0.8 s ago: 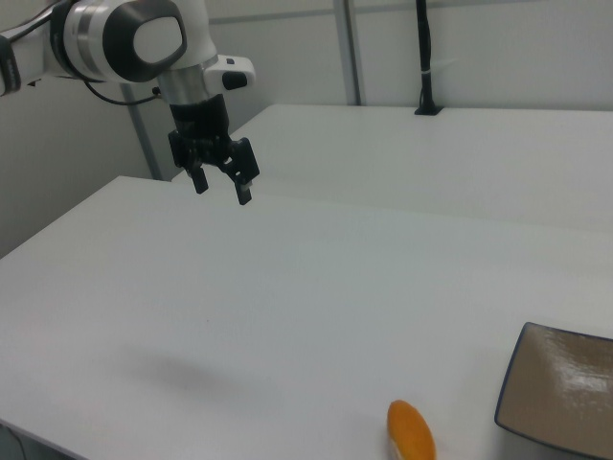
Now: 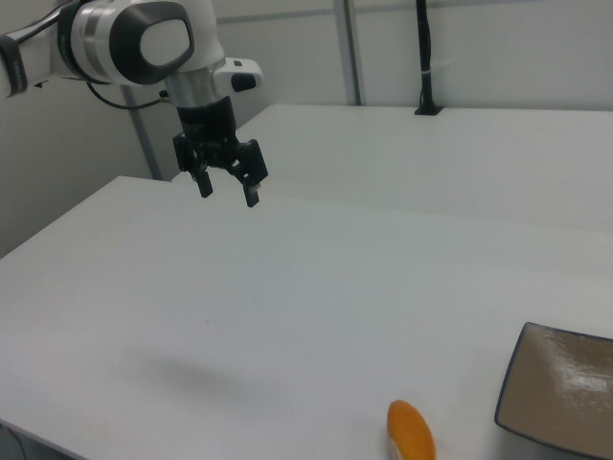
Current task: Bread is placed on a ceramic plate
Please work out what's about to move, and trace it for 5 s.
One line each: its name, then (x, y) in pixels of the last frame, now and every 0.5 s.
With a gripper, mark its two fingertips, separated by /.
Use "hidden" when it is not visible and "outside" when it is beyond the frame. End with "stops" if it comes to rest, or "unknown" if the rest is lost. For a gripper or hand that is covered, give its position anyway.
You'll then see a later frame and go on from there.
oval bread roll: (411, 439) (411, 439) (411, 439) (411, 439) (411, 439) (411, 439) (418, 412) (427, 378) (436, 343) (475, 347) (524, 361)
gripper: (254, 205)/(211, 197) (292, 228)/(240, 229) (361, 284)/(303, 293) (426, 342)/(364, 359) (439, 390)/(379, 406) (437, 422)/(376, 435) (426, 434)/(387, 442) (421, 428)/(404, 432) (429, 348)/(418, 350) (482, 322)/(471, 323) (537, 350)/(522, 350)

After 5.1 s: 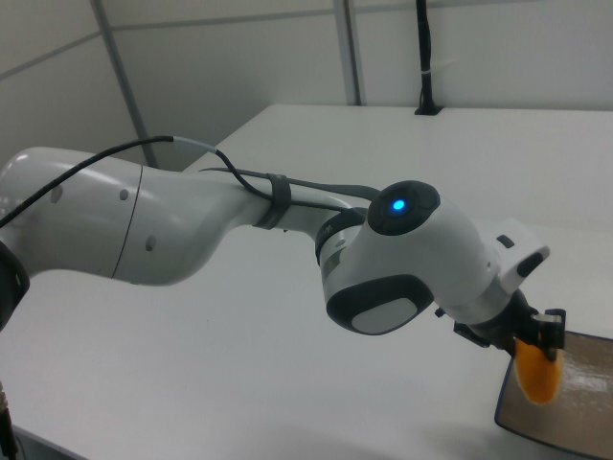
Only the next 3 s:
oval bread roll: (537, 365) (569, 380) (585, 386) (589, 386) (593, 386) stops
gripper: (550, 354)/(521, 353) (563, 344)/(498, 344) (515, 323)/(453, 315) (420, 290)/(362, 270) (343, 231)/(294, 212) (283, 205)/(242, 192) (251, 196)/(211, 186)

